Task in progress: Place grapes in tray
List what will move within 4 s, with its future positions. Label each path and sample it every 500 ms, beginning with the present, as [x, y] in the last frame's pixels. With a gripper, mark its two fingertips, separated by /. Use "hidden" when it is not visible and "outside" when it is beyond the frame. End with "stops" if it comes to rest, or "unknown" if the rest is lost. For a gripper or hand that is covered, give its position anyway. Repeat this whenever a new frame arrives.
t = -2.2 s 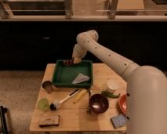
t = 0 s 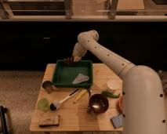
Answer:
dark red grape bunch: [69, 60] [69, 60] [70, 60] [70, 63] [70, 66] [71, 69] [72, 71] [73, 74] [74, 76]
robot's right gripper: [74, 59]/[73, 55] [74, 58]/[73, 55] [74, 58]/[73, 56] [74, 59]/[74, 58] [74, 63]/[74, 63] [74, 66]/[73, 65] [74, 67]/[73, 66] [77, 71]/[72, 63] [79, 73]/[71, 61]

